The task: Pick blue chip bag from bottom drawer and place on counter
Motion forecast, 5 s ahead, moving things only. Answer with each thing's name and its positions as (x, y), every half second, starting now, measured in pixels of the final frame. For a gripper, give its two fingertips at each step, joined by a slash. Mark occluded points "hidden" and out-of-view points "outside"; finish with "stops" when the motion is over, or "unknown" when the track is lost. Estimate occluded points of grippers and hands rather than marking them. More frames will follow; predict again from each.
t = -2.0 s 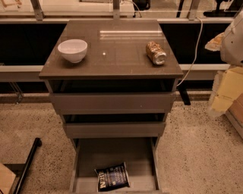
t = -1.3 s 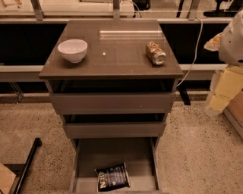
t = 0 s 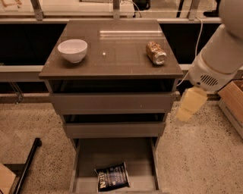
robot gripper with yellow fingers: (178, 122)/(192, 72) (160, 134)/(181, 93) (151, 137)/(178, 100) (142, 139)/(172, 110) (136, 140)/(167, 117) (131, 141)/(163, 121) (126, 141)/(159, 126) (122, 143)/(155, 134) (121, 144)/(153, 136) (115, 150)/(147, 145) (112, 156)/(143, 155)

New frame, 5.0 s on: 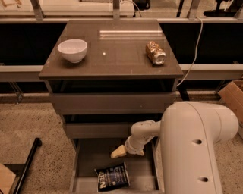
blue chip bag: (112, 177) (112, 177) (112, 177) (112, 177) (112, 177) (111, 178) (112, 178) (113, 176) (118, 173) (127, 170) (135, 163)
robot gripper with yellow fingers: (112, 156)/(143, 155) (111, 158)/(142, 157) (110, 161)/(140, 162) (110, 163)/(138, 168) (109, 166)/(136, 175) (112, 170)/(129, 175) (116, 172)/(125, 175) (118, 171)/(124, 173) (124, 167)/(129, 170) (133, 164)/(137, 167) (141, 156)/(145, 159)

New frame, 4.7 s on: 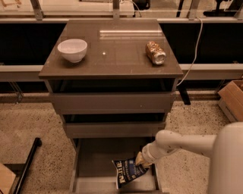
blue chip bag: (130, 170) (137, 160) (143, 144) (148, 127) (153, 110) (152, 104) (151, 99) (148, 90) (140, 70) (134, 49) (126, 38)
robot gripper with yellow fingers: (136, 164)/(140, 167) (144, 152)/(148, 155) (149, 136)/(153, 139) (154, 119)/(158, 122) (159, 101)/(162, 104) (159, 97)/(162, 98) (160, 92)/(162, 92) (158, 84)/(161, 82) (153, 66)/(156, 64) (144, 45)/(147, 45) (136, 33)/(139, 34)

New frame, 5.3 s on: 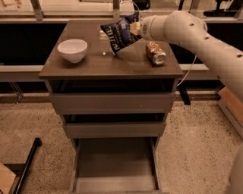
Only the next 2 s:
blue chip bag: (122, 33) (118, 32) (115, 31) (119, 33) (128, 37)
robot gripper with yellow fingers: (130, 28)/(133, 29) (126, 27)/(129, 28) (123, 27)/(126, 28) (119, 28)/(128, 28) (107, 29)/(134, 25)

